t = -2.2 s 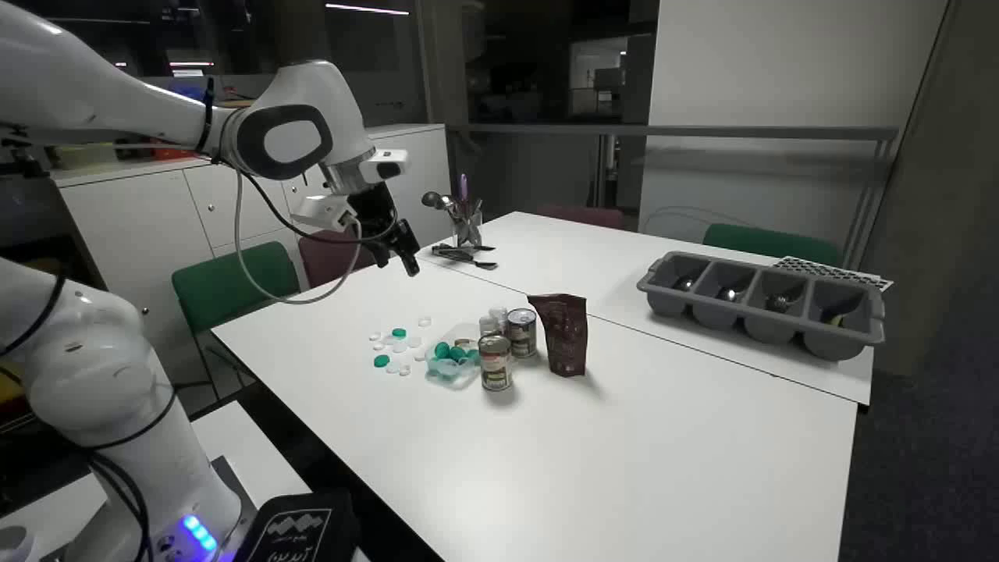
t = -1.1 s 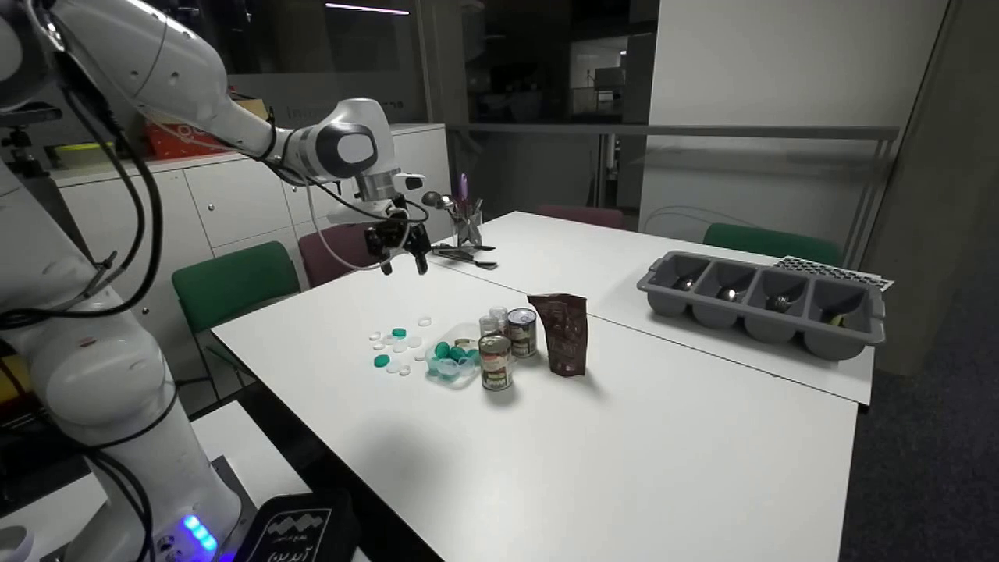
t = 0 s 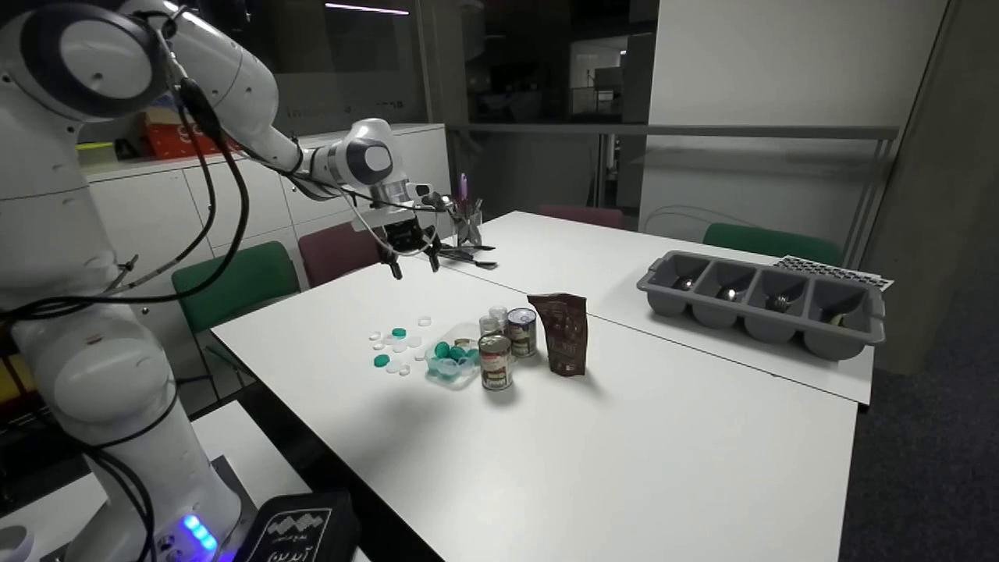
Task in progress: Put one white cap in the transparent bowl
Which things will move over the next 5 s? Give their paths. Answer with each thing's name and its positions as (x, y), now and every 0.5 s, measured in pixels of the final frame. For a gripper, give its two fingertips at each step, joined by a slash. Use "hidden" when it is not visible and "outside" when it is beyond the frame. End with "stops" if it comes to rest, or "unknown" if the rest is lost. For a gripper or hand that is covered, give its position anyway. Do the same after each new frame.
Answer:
gripper: (436, 271)/(403, 279) (442, 266)/(411, 277) (442, 264)/(415, 277) (442, 267)/(415, 280) (443, 284)/(417, 296) (446, 291)/(423, 304) (450, 299)/(427, 311) (449, 304)/(427, 316) (444, 306)/(425, 317) (440, 312)/(433, 315) (438, 313)/(438, 313)

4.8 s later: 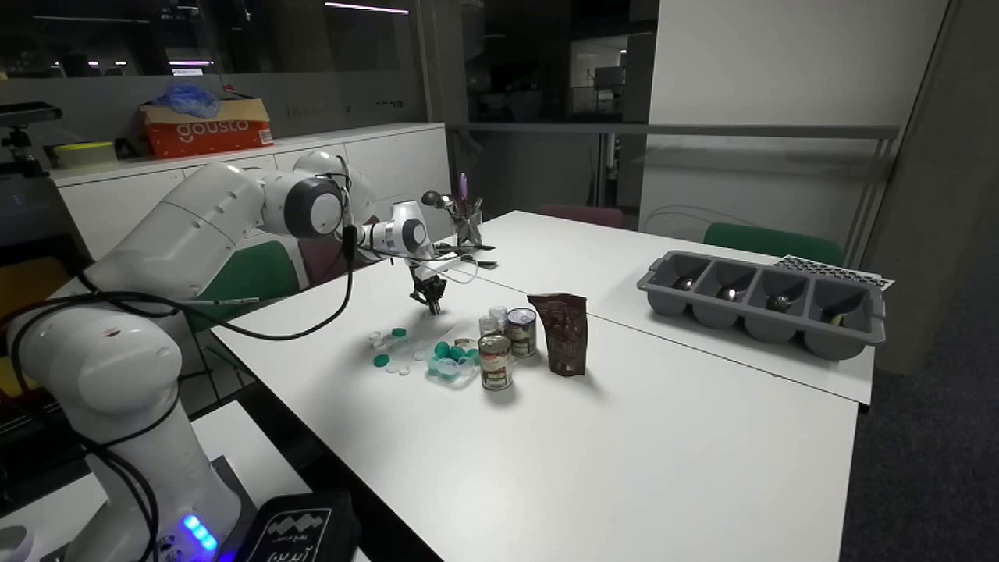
white bottle cap: (431, 315) (428, 312) (413, 319) (394, 324) (374, 320) (351, 303) (350, 300) (373, 304) (393, 297) (414, 304) (431, 319)
gripper: (437, 313)/(437, 314) (436, 312)/(436, 312) (422, 319)/(421, 319) (402, 331)/(401, 331) (382, 323)/(382, 323) (359, 299)/(358, 299) (358, 296)/(358, 296) (383, 301)/(382, 301) (403, 294)/(403, 294) (422, 302)/(422, 302) (440, 321)/(439, 321)

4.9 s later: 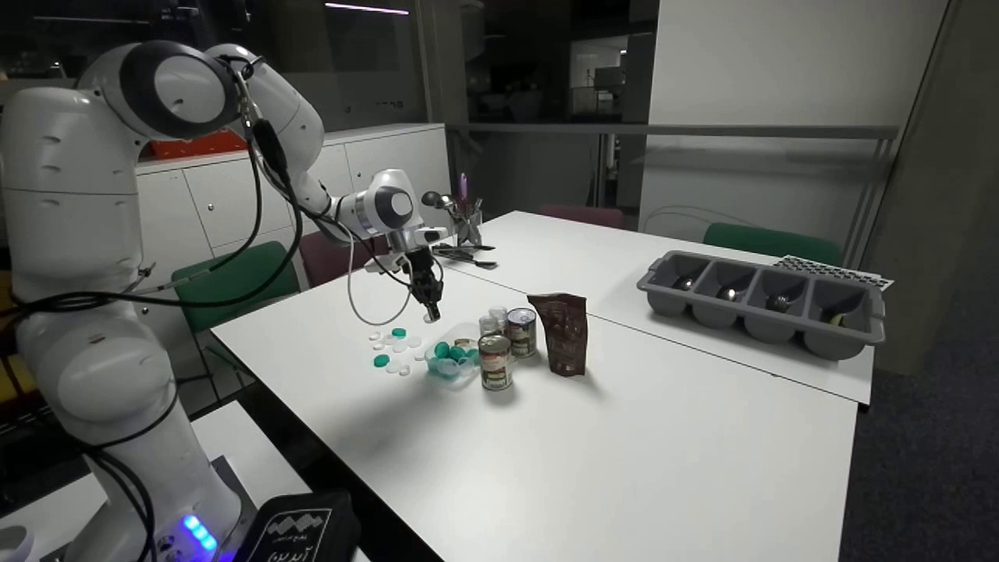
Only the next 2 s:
white bottle cap: (429, 318) (441, 326) (446, 339) (447, 348) (448, 353)
gripper: (438, 319)/(437, 319) (449, 328)/(448, 328) (459, 331)/(449, 329) (440, 307)/(418, 311) (406, 286)/(382, 294)

